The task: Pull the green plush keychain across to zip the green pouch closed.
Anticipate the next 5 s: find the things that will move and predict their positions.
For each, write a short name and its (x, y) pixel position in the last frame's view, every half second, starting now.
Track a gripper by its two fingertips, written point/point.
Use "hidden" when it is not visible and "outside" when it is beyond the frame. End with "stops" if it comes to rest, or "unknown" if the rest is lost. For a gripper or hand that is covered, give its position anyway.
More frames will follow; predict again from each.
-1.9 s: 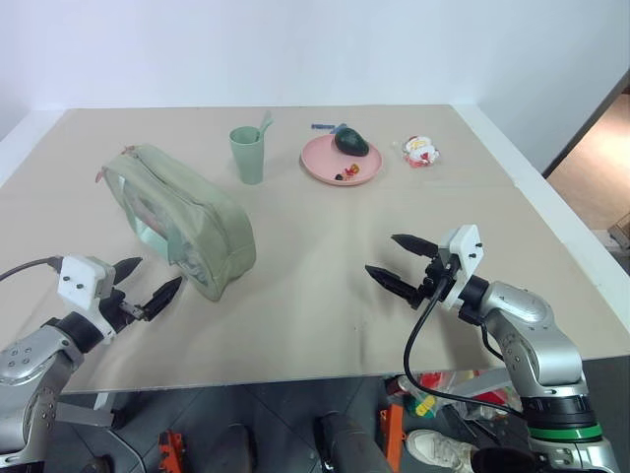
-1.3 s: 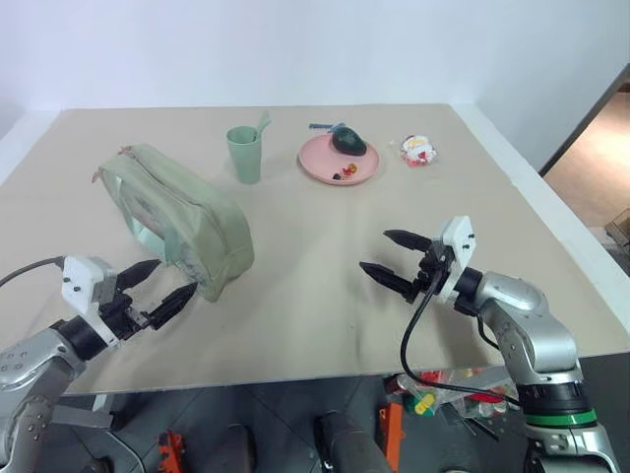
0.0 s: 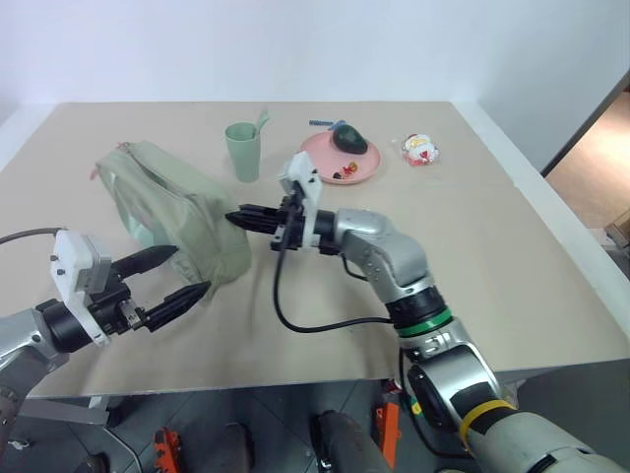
green pouch: (174, 216) (263, 219) (305, 221) (302, 220) (299, 220) (280, 231) (283, 245) (289, 245) stops
green plush keychain: hidden (234, 162) (241, 162) (238, 162) (236, 162) (183, 192) (183, 214) (194, 216) (205, 218) stops
left gripper: (178, 248)/(211, 283) (203, 253)/(232, 288) (226, 256)/(252, 294) (256, 270)/(272, 319) (260, 275)/(274, 326) (260, 275)/(274, 324) (242, 265)/(260, 308) (213, 250)/(235, 283) (185, 235)/(211, 258) (170, 218)/(199, 224) (192, 222)/(203, 226)
right gripper: (228, 213)/(224, 217) (339, 204)/(331, 220) (408, 174)/(390, 206) (378, 196)/(354, 233) (356, 217)/(344, 231) (352, 214)/(344, 224) (360, 220)/(352, 233) (366, 226)/(358, 237) (372, 232)/(364, 242) (368, 231)/(359, 242) (368, 232)/(359, 244)

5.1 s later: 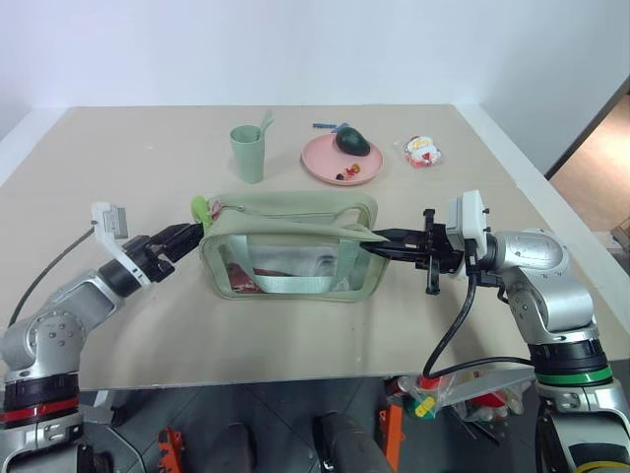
green pouch: (293, 246) (295, 248) (296, 248) (296, 248) (296, 248) (297, 248) (302, 248) (310, 247) (320, 250) stops
green plush keychain: (202, 217) (204, 186) (230, 165) (280, 195) (271, 200) (266, 199) (270, 191) (280, 191) (285, 202) (289, 204) (293, 199)
left gripper: (197, 224)/(204, 228) (198, 182)/(203, 187) (223, 153)/(228, 159) (274, 180)/(282, 193) (245, 186)/(269, 222) (216, 221)/(238, 251) (227, 235)/(233, 239) (236, 237)/(241, 241) (243, 239)/(248, 243) stops
right gripper: (368, 233)/(359, 244) (369, 234)/(361, 246) (371, 236)/(362, 247) (371, 236)/(362, 247) (371, 236)/(362, 247) (371, 236)/(362, 248) (376, 234)/(365, 262) (333, 118)/(312, 148) (286, 169)/(269, 191) (286, 189)/(283, 194) (294, 172)/(288, 190)

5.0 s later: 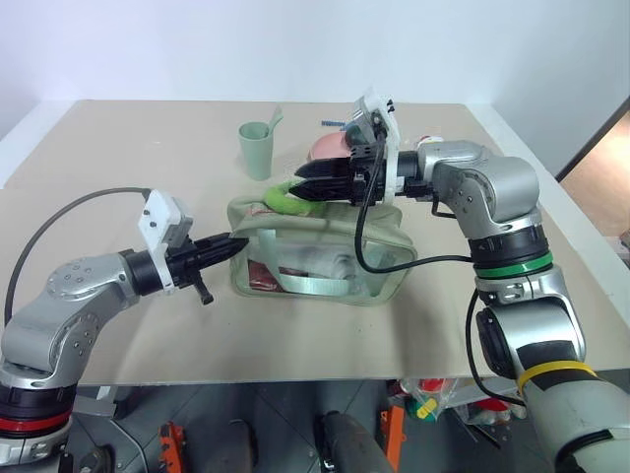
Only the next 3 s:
green pouch: (320, 250) (322, 251) (322, 251) (323, 241) (325, 226) (324, 210) (323, 211)
green plush keychain: (293, 199) (294, 201) (291, 202) (292, 149) (358, 136) (429, 187) hidden
left gripper: (244, 236)/(249, 240) (245, 236)/(250, 239) (245, 236)/(250, 239) (245, 223)/(250, 227) (251, 205)/(256, 209) stops
right gripper: (294, 172)/(288, 190) (300, 190)/(292, 213) (299, 197)/(293, 209) (305, 149)/(299, 160) (367, 139)/(360, 149) (436, 191)/(431, 197) (398, 209)/(393, 214)

